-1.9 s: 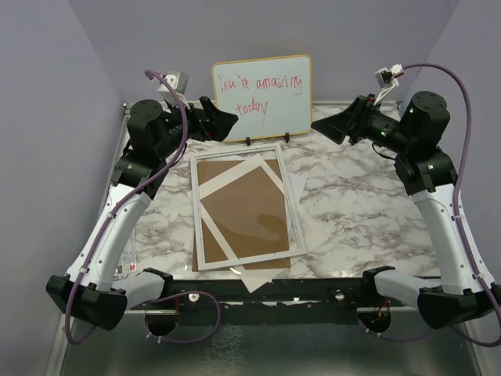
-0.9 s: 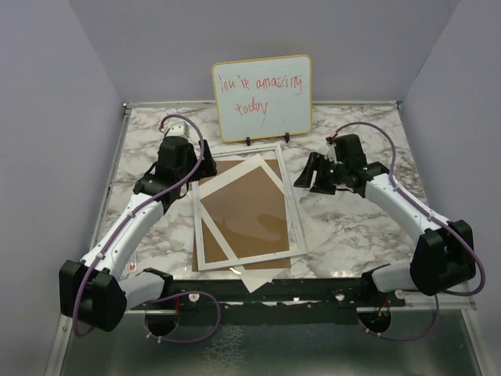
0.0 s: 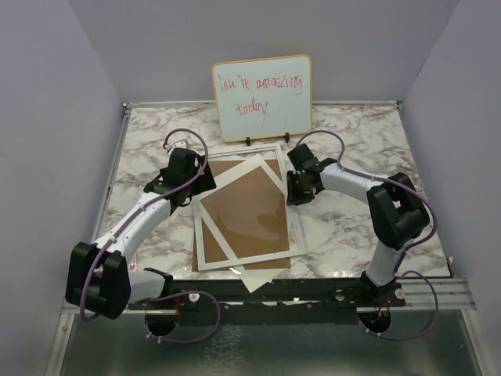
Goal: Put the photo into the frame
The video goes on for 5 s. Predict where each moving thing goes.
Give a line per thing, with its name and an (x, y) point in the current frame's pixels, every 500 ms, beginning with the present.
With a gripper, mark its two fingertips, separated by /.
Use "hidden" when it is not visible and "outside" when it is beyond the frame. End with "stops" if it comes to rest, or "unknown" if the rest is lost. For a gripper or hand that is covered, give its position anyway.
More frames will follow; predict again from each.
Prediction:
white picture frame: (243, 204) (255, 203) (280, 203) (301, 199) (330, 200) (336, 201) (336, 201) (336, 201) (344, 200) (351, 200) (352, 200)
robot's left gripper: (186, 189)/(212, 181) (186, 189)/(212, 182) (196, 195)/(219, 188) (209, 193)/(224, 188) (207, 193)/(220, 188) (206, 193)/(222, 187) (200, 196)/(221, 190) (198, 200)/(219, 194) (197, 204)/(217, 198) (194, 203)/(214, 197) (206, 205)/(224, 201)
robot's right gripper: (289, 204)/(295, 204) (305, 198)/(307, 198) (331, 207)/(332, 207) (350, 202)/(351, 202) (379, 201)/(380, 201) (372, 192)/(383, 193) (314, 179)/(327, 184) (286, 196)/(299, 198) (294, 202)/(301, 202) (303, 202)/(312, 203) (274, 200)/(285, 202)

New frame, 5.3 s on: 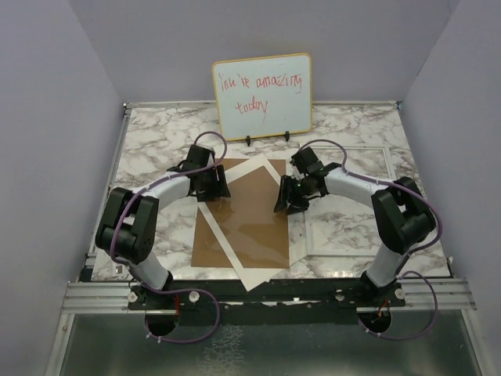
clear plastic sheet: (243, 213) (246, 212) (247, 211) (247, 211) (247, 213) (247, 213) (247, 213) (247, 213) (245, 210) (240, 202) (235, 189)
robot's left gripper: (215, 199)/(230, 196) (218, 197)/(229, 193) (222, 198)/(230, 193) (220, 202)/(232, 192) (210, 208)/(225, 197) (210, 209)/(220, 200) (214, 214)/(223, 205) (219, 211)/(225, 203) (227, 210)/(228, 210) (213, 185)/(214, 185) (199, 163)/(199, 163)
robot's right gripper: (275, 211)/(286, 213) (274, 214)/(285, 217) (270, 214)/(280, 217) (267, 214)/(277, 217) (266, 215)/(276, 218) (266, 215)/(276, 218) (266, 216)/(276, 219) (265, 215)/(274, 218) (266, 215)/(275, 217) (278, 208)/(292, 210) (287, 202)/(302, 204)

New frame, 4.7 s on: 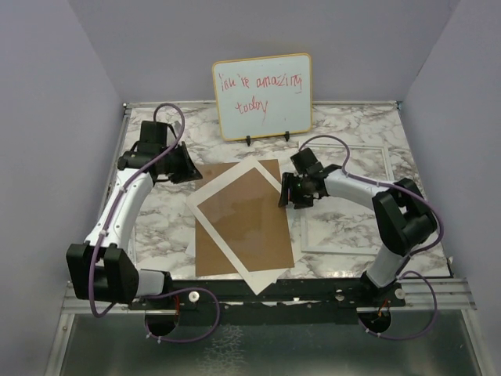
white picture frame: (348, 199) (355, 197) (355, 197) (355, 197) (355, 197) (355, 197) (355, 197) (345, 200) (320, 198) stops
clear plastic sheet: (237, 197) (234, 183) (229, 175) (225, 170) (223, 158) (234, 154) (237, 154) (239, 154) (239, 152) (247, 146) (262, 129)
brown backing board: (241, 217) (241, 217) (231, 221) (215, 222) (204, 219) stops
cream mat border: (254, 222) (254, 222) (243, 226) (227, 226) (215, 222) stops
white photo sheet: (245, 215) (245, 215) (236, 219) (220, 220) (208, 218) stops
robot's left gripper: (202, 176)/(202, 176) (197, 153)/(197, 153) (195, 134)/(196, 134) (197, 130)/(197, 130) (199, 118)/(199, 118) (216, 121)/(216, 121) (222, 124)/(222, 124) (224, 125)/(224, 125) (222, 122)/(222, 122) (226, 118)/(226, 118) (243, 90)/(243, 90)
robot's right gripper: (281, 205)/(296, 206) (289, 200)/(305, 202) (274, 202)/(288, 205) (260, 198)/(271, 204) (248, 184)/(259, 189) (297, 187)/(312, 191) (307, 207)/(315, 208) (296, 210)/(300, 210) (270, 201)/(275, 203) (274, 178)/(288, 184) (292, 145)/(298, 157)

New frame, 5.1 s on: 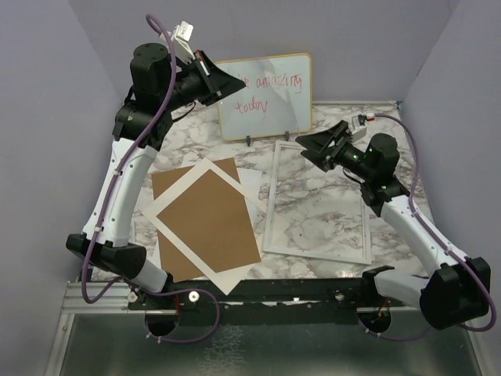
clear plastic sheet: (267, 124) (269, 121) (271, 120) (271, 119) (271, 120) (271, 125) (281, 160) (297, 183) (305, 190) (310, 193) (313, 194)
robot's left gripper: (244, 82)/(244, 82) (241, 74)/(241, 74) (234, 80)/(235, 80) (238, 103)/(238, 103) (231, 105)/(231, 105) (230, 119)/(234, 116) (219, 157)/(237, 147) (239, 184)/(258, 178) (251, 180)/(263, 178) (260, 176)/(270, 175) (264, 176)/(272, 175)
robot's right gripper: (297, 139)/(301, 152) (309, 134)/(306, 144) (316, 132)/(313, 136) (320, 127)/(313, 131) (321, 128)/(316, 131) (313, 128)/(313, 128) (323, 168)/(323, 168) (336, 190)/(336, 190) (347, 195)/(347, 195) (354, 192)/(354, 192) (354, 195)/(354, 195)

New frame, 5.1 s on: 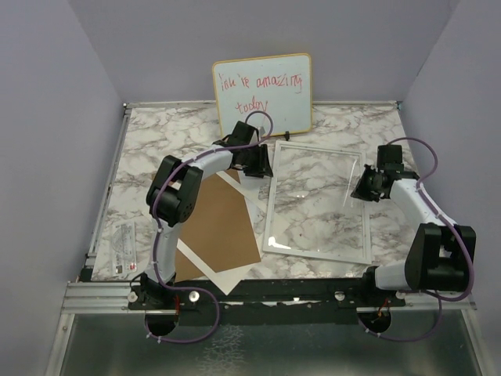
robot's right gripper: (354, 195)/(354, 195) (354, 197)/(354, 197) (356, 198)/(356, 198) (356, 201)/(356, 201) (350, 200)/(350, 201) (350, 203)/(351, 203) (350, 202)/(351, 203) (343, 205)/(345, 206) (344, 207)/(346, 208) (344, 210)/(346, 210) (340, 203)/(340, 203)

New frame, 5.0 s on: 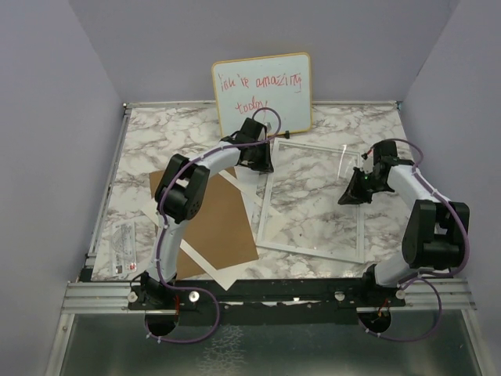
clear plastic sheet: (312, 195) (308, 195) (307, 194) (306, 193) (304, 191) (303, 188) (304, 184) (303, 183) (303, 183) (307, 186) (308, 191)
brown backing board: (201, 217) (195, 212) stops
robot's left gripper: (267, 170)/(270, 170) (263, 168)/(265, 168) (262, 167)/(264, 167) (262, 167)/(264, 167) (262, 167)/(264, 167) (257, 167)/(265, 167) (256, 163)/(262, 163) (256, 163)/(264, 163) (257, 162)/(267, 162) (260, 162)/(271, 163) (258, 169)/(273, 173)
robot's right gripper: (340, 203)/(340, 203) (335, 207)/(335, 207) (333, 208)/(334, 209) (335, 200)/(335, 200) (328, 188)/(335, 192) (334, 179)/(336, 180) (336, 176)/(336, 176) (330, 174)/(330, 174) (326, 166)/(326, 166) (332, 174)/(332, 174) (335, 180)/(335, 180)

